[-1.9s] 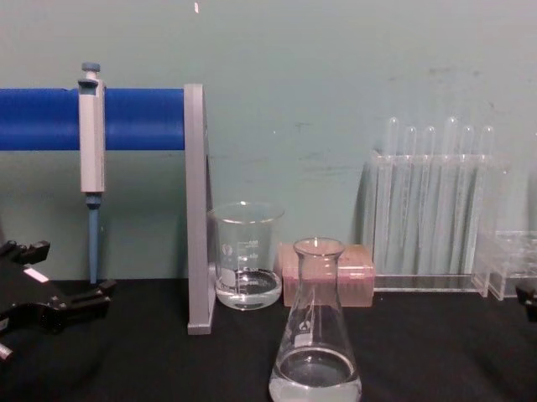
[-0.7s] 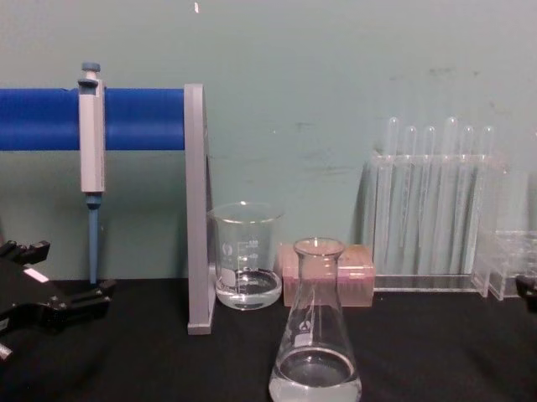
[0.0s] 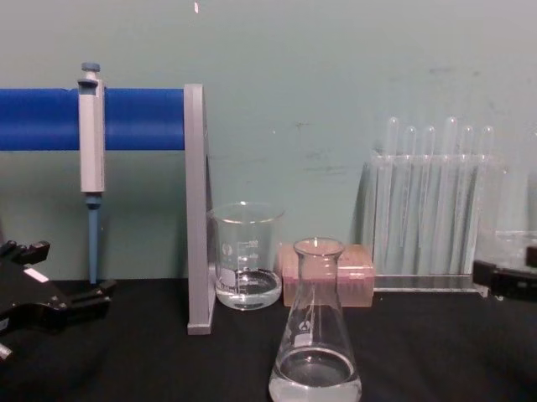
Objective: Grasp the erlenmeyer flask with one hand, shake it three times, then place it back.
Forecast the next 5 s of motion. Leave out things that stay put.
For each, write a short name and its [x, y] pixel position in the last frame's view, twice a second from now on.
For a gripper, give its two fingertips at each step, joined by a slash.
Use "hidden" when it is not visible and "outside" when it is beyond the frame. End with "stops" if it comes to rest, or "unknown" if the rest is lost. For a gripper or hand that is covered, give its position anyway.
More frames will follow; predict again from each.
glass erlenmeyer flask: [316, 332] [316, 332] [316, 332] [316, 332] [316, 332] [316, 332] [316, 332] [316, 332] [316, 332] [318, 318] [329, 258]
robot's right gripper: [481, 270]/[535, 254] [417, 287]/[465, 263] [354, 299]/[399, 270] [314, 292]/[360, 259] [292, 288]/[339, 255] [279, 285]/[325, 252] [276, 286]/[322, 253] [279, 283]/[319, 255] [289, 275]/[310, 261] [291, 267]/[313, 253] [303, 201]/[325, 191]

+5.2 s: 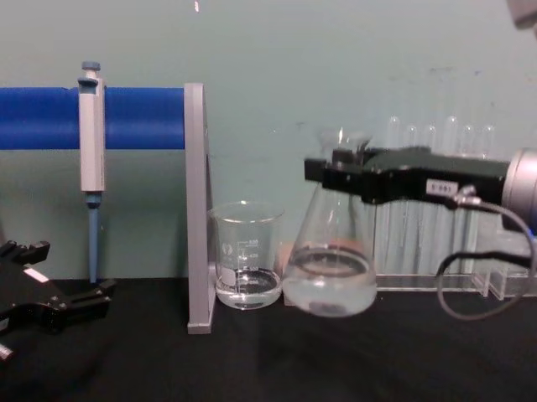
glass erlenmeyer flask: [334, 229] [355, 188] [362, 187] [360, 197] [332, 214] [295, 248] [274, 280] [277, 277] [309, 218] [368, 187] [381, 189]
robot's right gripper: [310, 168]/[333, 159] [336, 115]/[360, 106] [346, 117]/[370, 110] [344, 127]/[368, 119] [314, 139]/[336, 130] [271, 163]/[289, 148] [243, 190]/[257, 169] [240, 197]/[253, 174] [282, 137]/[304, 126] [362, 117]/[390, 112] [419, 122]/[450, 119]

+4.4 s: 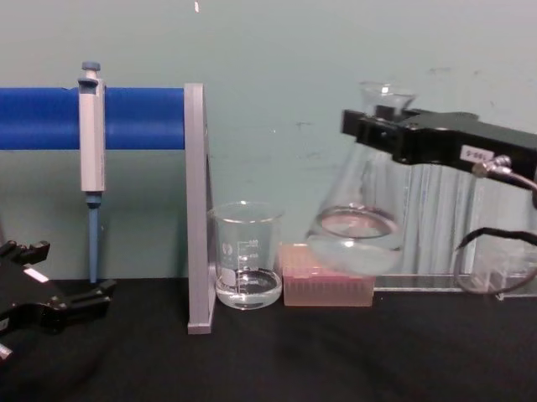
glass erlenmeyer flask: [366, 187] [378, 189] [390, 191] [371, 198] [304, 237] [275, 276] [275, 277] [298, 242] [362, 195] [406, 191] [391, 199]
robot's right gripper: [348, 118]/[375, 113] [413, 119]/[443, 117] [417, 127]/[447, 124] [359, 129]/[387, 125] [281, 154]/[303, 142] [242, 194]/[259, 172] [235, 211]/[250, 186] [263, 165]/[284, 149] [348, 126]/[374, 119] [405, 124]/[435, 120] [421, 130]/[451, 127]

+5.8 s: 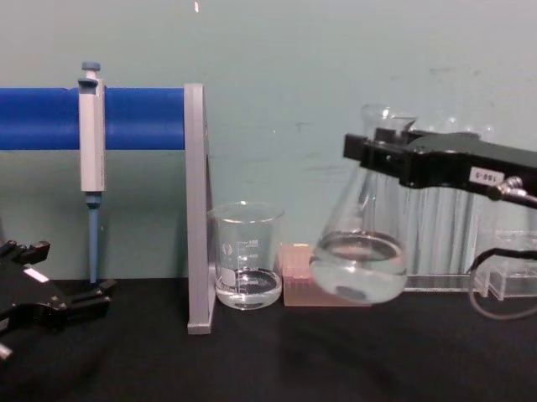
glass erlenmeyer flask: [368, 211] [351, 233] [334, 255] [324, 292] [316, 317] [312, 327] [311, 335] [311, 338] stops
robot's right gripper: [353, 141]/[379, 135] [319, 163]/[342, 151] [310, 186]/[331, 173] [297, 227]/[318, 213] [288, 256]/[307, 240] [283, 269]/[302, 253] [281, 279]/[301, 263] [281, 282]/[301, 266] [281, 281]/[301, 264] [271, 290]/[310, 257] [271, 292]/[313, 256]

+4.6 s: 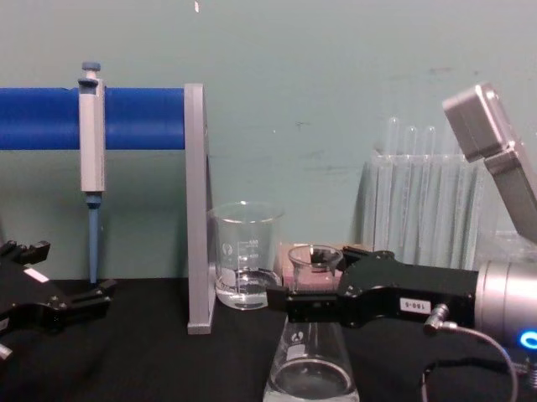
robot's right gripper: [270, 291]/[312, 256] [277, 292]/[319, 256] [322, 293]/[361, 253] [357, 243]/[398, 209] [397, 166]/[456, 154] [415, 220]/[478, 210] [415, 279]/[476, 266] [414, 292]/[474, 278] stops

